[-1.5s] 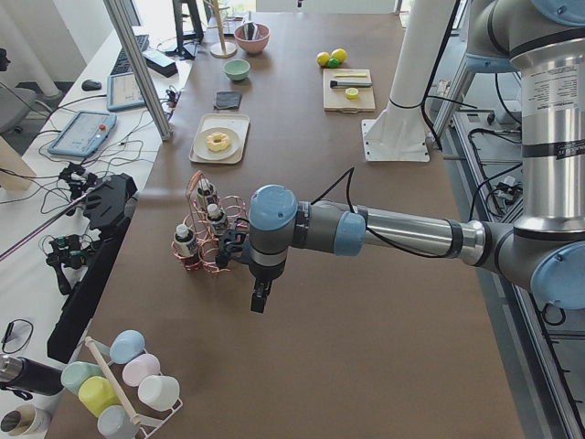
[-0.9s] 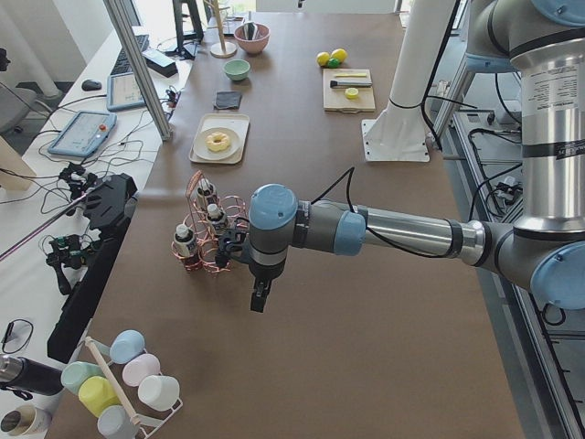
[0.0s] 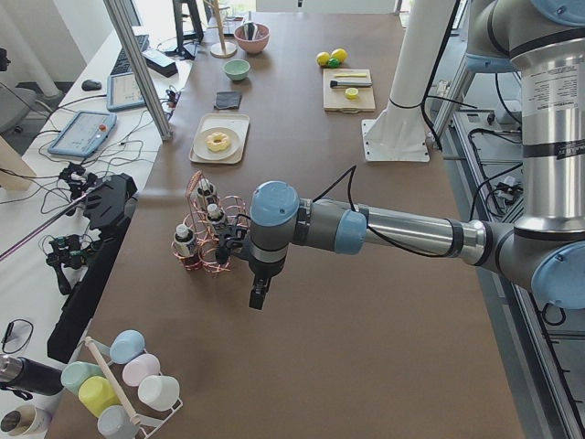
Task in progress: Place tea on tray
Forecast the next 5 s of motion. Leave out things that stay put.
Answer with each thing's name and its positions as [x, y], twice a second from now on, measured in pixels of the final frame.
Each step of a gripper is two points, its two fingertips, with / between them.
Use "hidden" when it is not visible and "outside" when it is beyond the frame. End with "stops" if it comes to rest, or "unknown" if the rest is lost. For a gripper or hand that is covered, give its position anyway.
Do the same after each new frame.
robot's left gripper: [258, 305]/[268, 273] [258, 296]/[268, 265] [258, 294]/[268, 263] [257, 294]/[268, 262] [250, 286]/[262, 256] [244, 263]/[254, 233] [235, 249]/[246, 223] [225, 237]/[238, 214] [223, 224]/[235, 204] [213, 222]/[226, 202] [210, 221]/[221, 203]

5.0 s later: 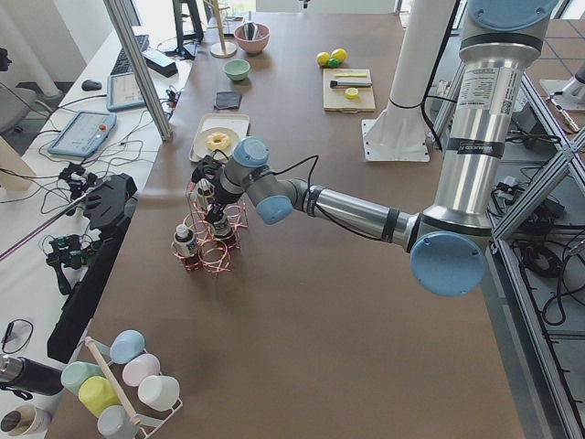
tea bottle with white cap: [219, 225] [219, 225] [219, 225] [219, 224] [218, 219] [217, 215] [227, 203] [244, 187] [259, 169] [274, 148] [289, 128]
robot's left gripper: [210, 221]/[221, 203] [209, 222]/[220, 204] [209, 220]/[218, 203] [210, 219]/[217, 207] [211, 215]/[215, 207] [207, 202]/[211, 194] [209, 192]/[213, 183] [232, 173]/[236, 164] [257, 151]/[261, 143] [277, 127]/[279, 120] [292, 102]/[293, 97]

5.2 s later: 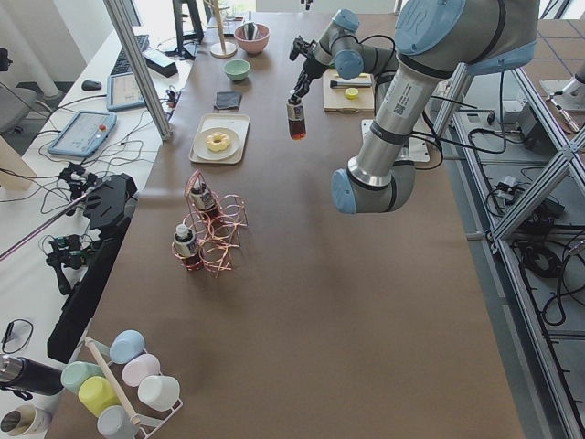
robot's left gripper: [294, 100]/[294, 94] [295, 101]/[296, 96] [297, 103]/[298, 98] [297, 105]/[298, 101] [296, 106]/[297, 101] [296, 107]/[297, 102] [296, 108]/[297, 102] [296, 105]/[298, 96] [286, 108]/[289, 95] [268, 132]/[274, 116] [249, 170]/[258, 152]
robot's right gripper: [306, 13]/[302, 7] [306, 13]/[302, 7] [307, 14]/[302, 7] [307, 14]/[302, 8] [307, 14]/[303, 8] [308, 14]/[303, 8] [307, 14]/[303, 8] [304, 12]/[300, 6] [300, 12]/[296, 6] [296, 17]/[292, 12] [292, 29]/[289, 24]

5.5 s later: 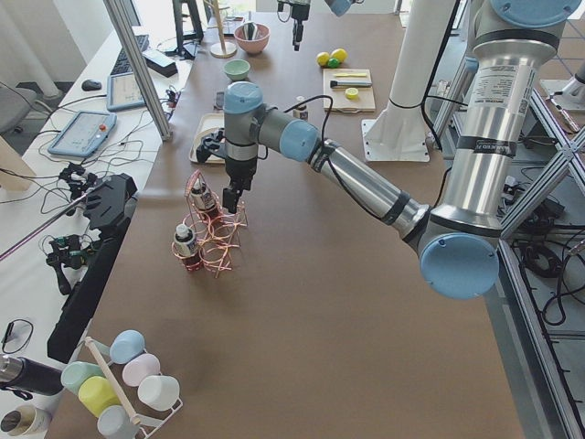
tea bottle with white cap: [301, 123] [301, 123] [301, 123] [301, 123] [301, 123] [300, 122] [292, 116] [285, 111] [262, 105] [240, 100] [225, 98]
robot's left gripper: [233, 214]/[246, 193] [228, 234]/[242, 212] [232, 239]/[245, 216] [244, 250]/[257, 225] [245, 251]/[259, 226] [245, 251]/[259, 226] [245, 251]/[259, 226] [245, 250]/[259, 225] [244, 247]/[258, 222] [247, 244]/[261, 219] [253, 245]/[266, 219]
robot's right gripper: [296, 55]/[294, 50] [308, 80]/[308, 72] [310, 98]/[311, 88] [305, 102]/[305, 90] [301, 107]/[300, 97] [301, 108]/[300, 99] [301, 106]/[300, 102] [286, 94]/[287, 90] [255, 78]/[256, 74] [228, 79]/[230, 75] [219, 82]/[221, 78]

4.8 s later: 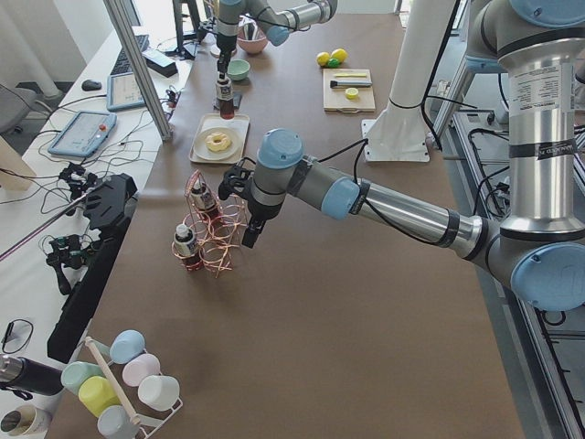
robot's left gripper: [251, 245]/[264, 219] [256, 247]/[269, 221] [255, 246]/[269, 220] [253, 246]/[267, 220] [254, 246]/[267, 220] [254, 247]/[267, 221] [254, 251]/[266, 224] [251, 261]/[261, 233] [250, 278]/[258, 249] [259, 294]/[265, 262] [261, 298]/[268, 266]
robot's right gripper: [221, 81]/[223, 77] [218, 84]/[220, 80] [220, 87]/[222, 83] [220, 87]/[222, 83] [220, 89]/[222, 85] [218, 89]/[223, 81] [233, 67]/[238, 58] [253, 32]/[254, 24] [271, 15]/[268, 7] [285, 7]/outside [290, 6]/outside

